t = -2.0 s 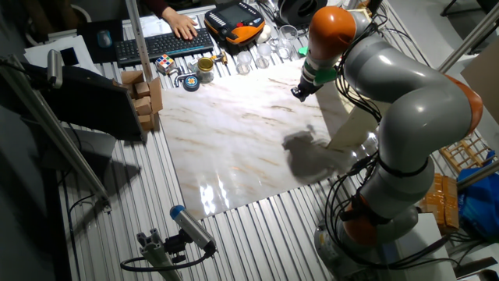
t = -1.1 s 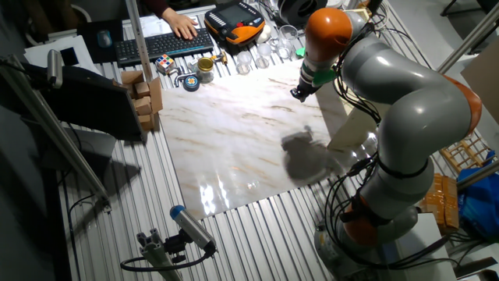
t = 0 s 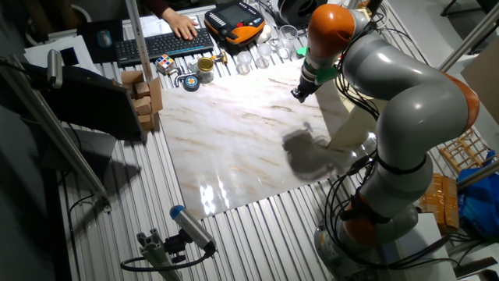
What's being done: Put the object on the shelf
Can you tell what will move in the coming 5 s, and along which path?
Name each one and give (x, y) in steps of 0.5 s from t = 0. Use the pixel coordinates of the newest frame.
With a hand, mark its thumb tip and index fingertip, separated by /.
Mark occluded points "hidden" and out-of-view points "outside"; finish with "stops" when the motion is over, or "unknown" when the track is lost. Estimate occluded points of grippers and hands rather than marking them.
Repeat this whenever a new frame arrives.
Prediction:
human hand: (195, 24)/(196, 35) (195, 24)/(197, 34) (196, 24)/(197, 34) (196, 24)/(197, 33) (196, 24)/(198, 33) (196, 24)/(198, 33) (196, 24)/(198, 33) (196, 23)/(198, 32) (142, 25)/(134, 32) (126, 27)/(118, 35) (172, 28)/(175, 38)

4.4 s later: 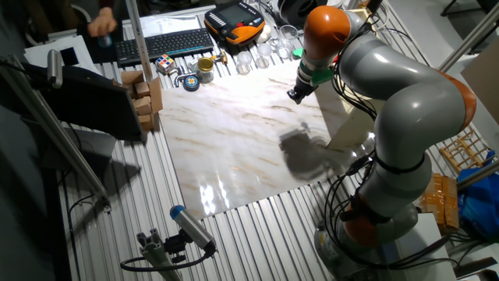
human hand: (114, 27)/(104, 35) (172, 27)/(175, 37) (172, 33)/(174, 43) (187, 30)/(190, 40) (200, 27)/(203, 37) (184, 22)/(183, 32) (176, 30)/(175, 37) (176, 31)/(177, 39) stops

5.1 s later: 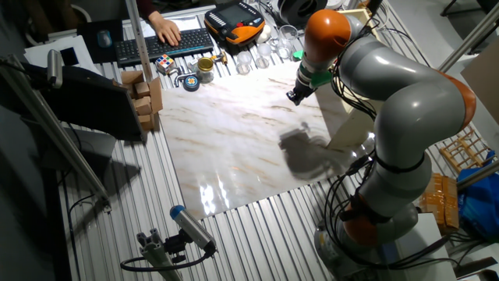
human hand: (178, 31)/(180, 41) (184, 30)/(182, 41) (187, 29)/(182, 41) (188, 28)/(182, 41) (188, 29)/(182, 41) stops

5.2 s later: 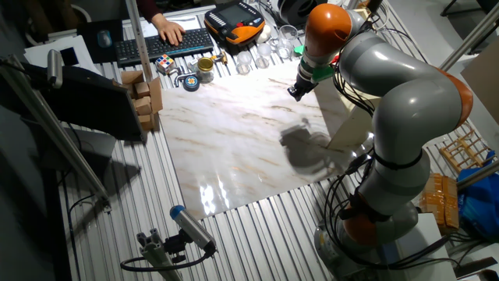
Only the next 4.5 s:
human hand: (186, 32)/(182, 41) (188, 27)/(180, 41) (182, 26)/(178, 38) (176, 26)/(176, 37) (177, 29)/(178, 40) (178, 29)/(179, 40) (178, 29)/(179, 40) (180, 29)/(181, 40) (188, 28)/(191, 37) (193, 27)/(196, 35)

